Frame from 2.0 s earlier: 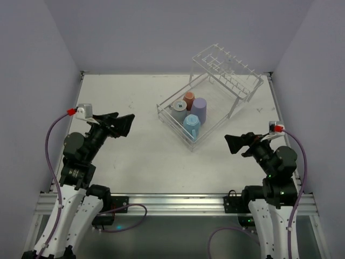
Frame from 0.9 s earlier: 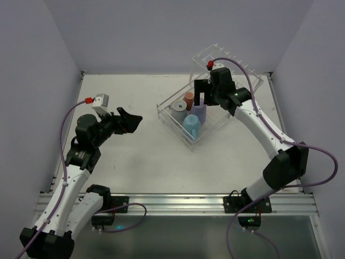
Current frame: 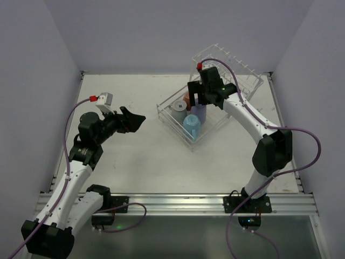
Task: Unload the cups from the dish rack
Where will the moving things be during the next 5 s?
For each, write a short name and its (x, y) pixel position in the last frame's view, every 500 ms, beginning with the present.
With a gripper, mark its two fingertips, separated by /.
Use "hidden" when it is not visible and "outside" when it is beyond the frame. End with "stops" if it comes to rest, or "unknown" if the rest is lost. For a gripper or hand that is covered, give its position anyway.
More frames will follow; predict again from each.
purple cup: (199, 111) (199, 111) (199, 111) (201, 106) (196, 96) (188, 112) (184, 117) (176, 118) (175, 116) (181, 117) (180, 115)
robot's left gripper: (130, 116)/(144, 117) (131, 116)/(145, 117) (132, 117)/(146, 118) (137, 115)/(150, 115) (155, 108)/(159, 112) (160, 118)/(156, 124) (160, 119)/(156, 123) (163, 115)/(157, 110) (164, 114)/(158, 107) (164, 116)/(158, 112) (163, 116)/(157, 115)
robot's right gripper: (192, 102)/(210, 99) (192, 102)/(208, 100) (193, 105)/(206, 103) (195, 100)/(209, 98) (198, 88)/(212, 86) (190, 110)/(200, 106) (194, 112)/(199, 106) (186, 112)/(188, 106) (184, 112)/(185, 104) (190, 115)/(193, 106) (191, 112)/(195, 104)

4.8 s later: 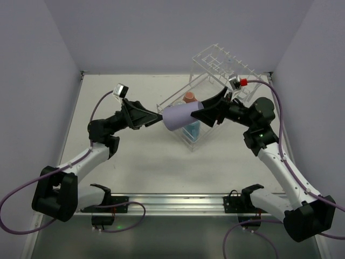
purple cup: (182, 115) (176, 114) (173, 114) (159, 101) (126, 98) (110, 116) (110, 118) stops
robot's left gripper: (163, 116)/(157, 115) (165, 116)/(158, 113) (164, 112)/(164, 112) (154, 104)/(154, 104) (129, 96)/(129, 96) (114, 119)/(114, 119) (115, 121)/(115, 121) (115, 117)/(120, 117) (112, 113)/(122, 112) (108, 101)/(120, 99) (110, 102)/(122, 100)
robot's right gripper: (192, 113)/(196, 104) (187, 109)/(190, 102) (183, 110)/(184, 104) (190, 99)/(204, 93) (183, 109)/(201, 106) (188, 116)/(207, 112) (186, 119)/(204, 115) (186, 122)/(204, 117) (184, 125)/(201, 120) (184, 124)/(200, 120) (186, 126)/(203, 122)

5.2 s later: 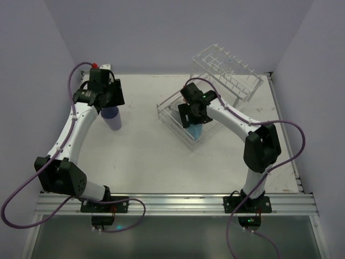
light blue mug: (194, 127) (194, 127) (198, 117) (194, 105) (189, 100) (183, 97) (178, 100) (175, 102) (154, 98) (130, 87) (127, 97)
robot's left gripper: (111, 103)/(123, 101) (114, 101)/(126, 99) (138, 95)/(147, 96) (160, 106)/(161, 106) (167, 106)/(166, 107) (168, 104)/(167, 105) (170, 100)/(168, 100) (168, 99)/(168, 99) (146, 94)/(146, 94) (131, 83)/(132, 83) (135, 92)/(135, 92)
robot's right gripper: (187, 127)/(204, 123) (188, 127)/(204, 122) (191, 116)/(208, 113) (194, 103)/(211, 101) (186, 100)/(201, 98) (184, 97)/(196, 94) (178, 101)/(187, 98) (176, 103)/(184, 99) (182, 97)/(196, 92) (183, 104)/(196, 102) (184, 110)/(192, 111)

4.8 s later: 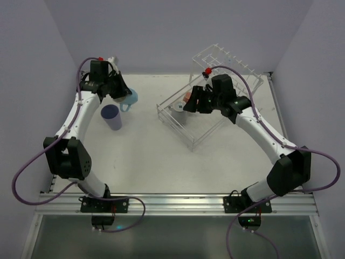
light blue mug: (126, 97) (130, 98) (130, 101) stops
grey footed mug: (178, 111) (178, 111) (178, 111) (178, 111) (178, 111) (178, 111) (177, 111) (176, 111) (178, 111) (184, 106) (187, 97)
robot's left gripper: (131, 93)/(131, 93) (139, 89)/(139, 89) (137, 101)/(138, 101) (137, 102)/(138, 102) (136, 101)/(140, 101) (136, 99)/(141, 99) (136, 98)/(140, 98) (134, 98)/(141, 98) (129, 91)/(140, 90) (126, 82)/(138, 81) (147, 88)/(156, 88)
robot's right gripper: (184, 108)/(193, 109) (183, 107)/(189, 110) (182, 107)/(186, 110) (183, 108)/(187, 112) (182, 111)/(187, 115) (181, 106)/(185, 110) (181, 107)/(183, 109) (181, 105)/(181, 106) (184, 108)/(184, 108) (189, 101)/(190, 101) (198, 91)/(198, 92)

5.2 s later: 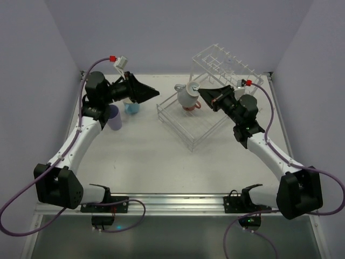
grey footed mug: (188, 94) (185, 91) (185, 89) (183, 86) (181, 87) (185, 84) (181, 85) (178, 83) (175, 81) (159, 84) (141, 99)
robot's left gripper: (155, 90)/(159, 92) (162, 98)/(161, 102) (165, 99)/(164, 101) (169, 91)/(167, 90) (169, 91)/(167, 90) (169, 88)/(167, 87) (169, 86)/(167, 84) (170, 84)/(168, 82) (170, 80)/(170, 80) (152, 84)/(152, 84) (138, 95)/(138, 95)
robot's right gripper: (199, 90)/(199, 90) (199, 86)/(199, 87) (199, 85)/(199, 85) (198, 81)/(198, 82) (197, 82)/(197, 83) (201, 80)/(201, 81) (198, 80)/(197, 81) (193, 79)/(193, 79) (193, 76)/(190, 79) (192, 79)/(190, 85) (181, 83)/(196, 85)

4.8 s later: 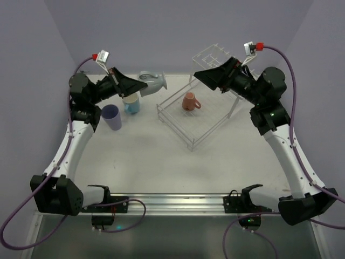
grey footed mug: (151, 84) (129, 118) (124, 133) stops
small orange mug: (190, 102) (190, 102) (190, 102) (190, 102) (190, 102) (190, 102) (190, 102) (190, 102) (189, 95) (186, 91) (184, 94)
robot's left gripper: (146, 84)/(146, 84) (128, 118)/(129, 118) (130, 133)/(130, 133) (129, 134)/(129, 134) (129, 135)/(129, 135) (129, 135)/(129, 135) (128, 132)/(132, 131) (126, 128)/(132, 128) (135, 108)/(143, 108) (162, 107)/(165, 109) (164, 103)/(165, 108)
robot's right gripper: (195, 73)/(203, 75) (181, 104)/(198, 103) (182, 95)/(199, 92) (182, 94)/(199, 90) (182, 98)/(199, 94) (185, 97)/(199, 94) (185, 100)/(196, 97) (185, 100)/(196, 98) (186, 91)/(198, 90) (185, 84)/(196, 85) (184, 90)/(192, 93)

